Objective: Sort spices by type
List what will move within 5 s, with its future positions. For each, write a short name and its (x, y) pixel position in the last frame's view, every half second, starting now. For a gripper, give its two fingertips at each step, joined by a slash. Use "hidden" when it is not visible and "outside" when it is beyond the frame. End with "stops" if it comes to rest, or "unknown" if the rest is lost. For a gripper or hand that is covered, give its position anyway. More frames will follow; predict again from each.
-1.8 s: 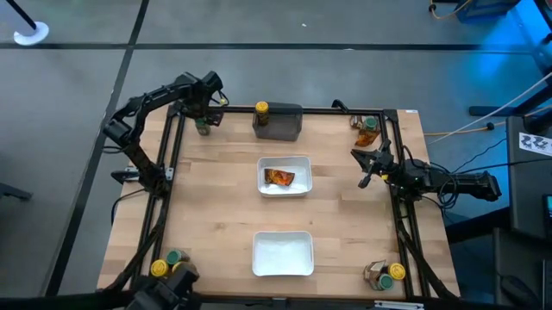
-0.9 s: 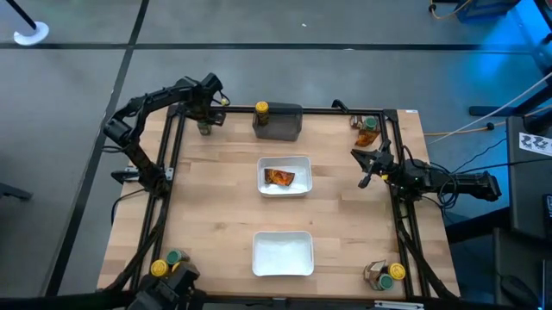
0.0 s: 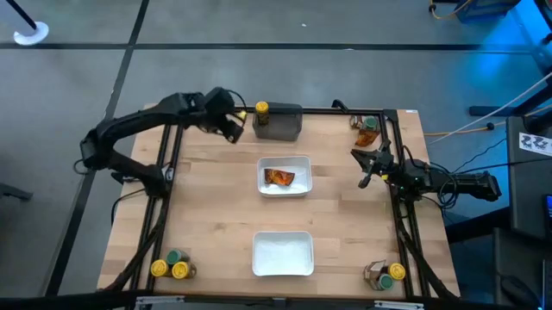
green-capped spice jar: (211, 127) (267, 171) (285, 214) hidden hidden hidden hidden hidden hidden hidden hidden
robot's left gripper: (228, 122)/(235, 128) (260, 160)/(263, 171) (279, 205)/(278, 218) (273, 236)/(271, 250) (270, 240)/(269, 253) (270, 241)/(269, 253) (269, 237)/(268, 251) (269, 236)/(268, 250) (266, 235)/(266, 249) (270, 238)/(270, 252) (270, 239)/(270, 253)

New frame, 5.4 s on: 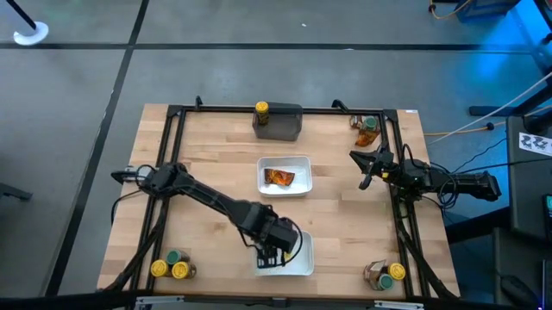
robot's left gripper: (270, 233)/(271, 251) (249, 236)/(250, 254) (212, 242)/(219, 260) (171, 247)/(180, 258) (170, 258)/(171, 259) (173, 258)/(173, 258) (179, 245)/(179, 245) (179, 240)/(179, 240) (169, 230)/(181, 239) (173, 234)/(185, 245) (178, 236)/(189, 247)

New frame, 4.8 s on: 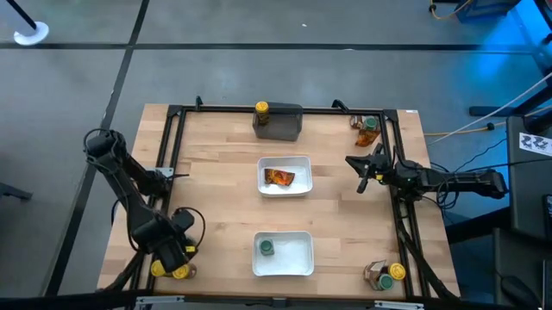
green-capped spice jar: hidden hidden hidden (238, 229) (254, 229) (279, 230) hidden hidden hidden hidden hidden
robot's left gripper: (175, 234)/(187, 246) (179, 235)/(188, 245) (187, 236)/(193, 245) (216, 226)/(220, 235) (249, 218)/(251, 229) (272, 220)/(274, 232) (282, 227)/(283, 239) (283, 231)/(283, 243) (280, 236)/(280, 247) (276, 235)/(277, 246) (277, 231)/(278, 246)

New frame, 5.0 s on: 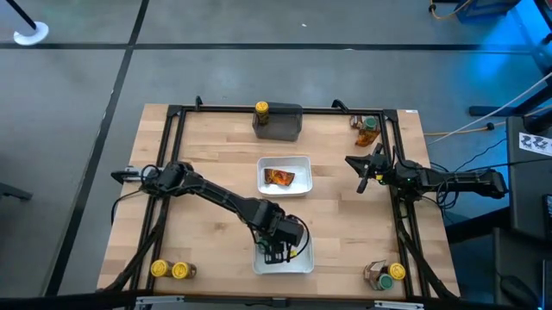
robot's left gripper: (277, 231)/(278, 246) (281, 230)/(282, 246) (272, 211)/(273, 229) (249, 192)/(252, 206) (262, 173)/(265, 186) (259, 168)/(263, 179) stops
robot's right gripper: (345, 159)/(346, 157) (345, 159)/(346, 157) (345, 158)/(346, 157) (350, 151)/(350, 149) (362, 130)/(363, 129) (366, 112)/(367, 111) (366, 130)/(368, 128) (364, 134)/(367, 123) (364, 134)/(366, 126) (364, 132)/(365, 131) (363, 125)/(363, 125)

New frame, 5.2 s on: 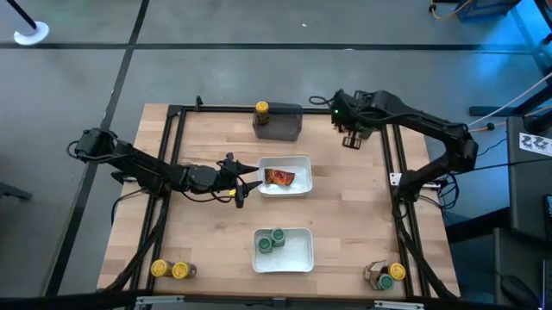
orange spice packet: (354, 133) (300, 146) (295, 153) (290, 161) hidden hidden hidden hidden (300, 164) stops
robot's right gripper: (349, 122)/(350, 122) (309, 139)/(309, 139) (300, 156)/(300, 156) (297, 155)/(297, 155) (300, 160)/(300, 160) (300, 161)/(300, 161) (298, 168)/(298, 162) (304, 159)/(305, 149) (335, 122)/(340, 112) (354, 125)/(360, 117) (337, 153)/(341, 144)

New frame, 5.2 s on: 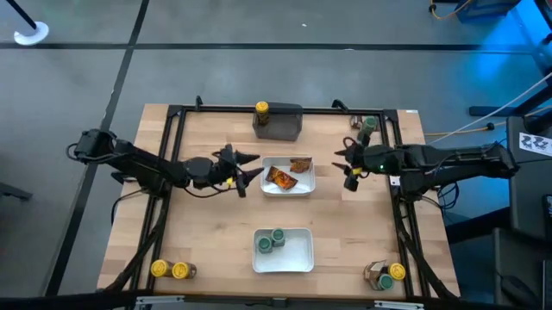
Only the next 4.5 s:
robot's left gripper: (260, 158)/(264, 169) (279, 162)/(281, 177) (263, 201)/(261, 217) (242, 236)/(239, 254) (201, 258)/(202, 275) (182, 266)/(184, 283) (182, 263)/(183, 278) stops

